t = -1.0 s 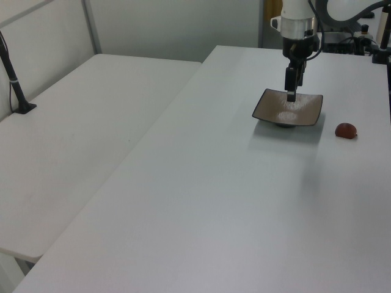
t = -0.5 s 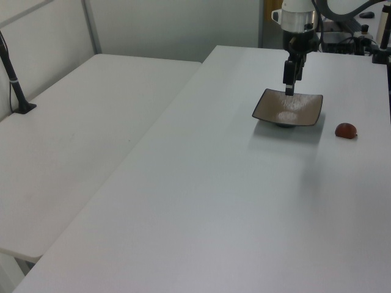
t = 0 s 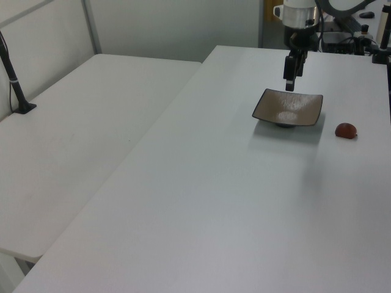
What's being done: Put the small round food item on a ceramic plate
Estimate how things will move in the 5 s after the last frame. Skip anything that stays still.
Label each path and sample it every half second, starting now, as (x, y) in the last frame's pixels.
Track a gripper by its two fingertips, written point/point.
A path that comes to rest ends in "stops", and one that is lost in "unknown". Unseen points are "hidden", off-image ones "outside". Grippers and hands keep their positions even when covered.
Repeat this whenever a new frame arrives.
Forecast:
small round reddish-brown food item: (346, 131) (346, 131) (346, 131) (346, 131) (346, 131) (346, 130) (351, 123) (328, 103) (303, 101) (287, 110) (284, 112)
gripper: (298, 77)/(290, 91) (311, 80)/(303, 94) (333, 92)/(329, 108) (345, 103)/(343, 119) (346, 119)/(345, 135) (347, 131)/(348, 136) (354, 124)/(355, 127) (335, 100)/(335, 103) (300, 101)/(298, 104) (292, 105)/(283, 116) (289, 93)/(278, 106)

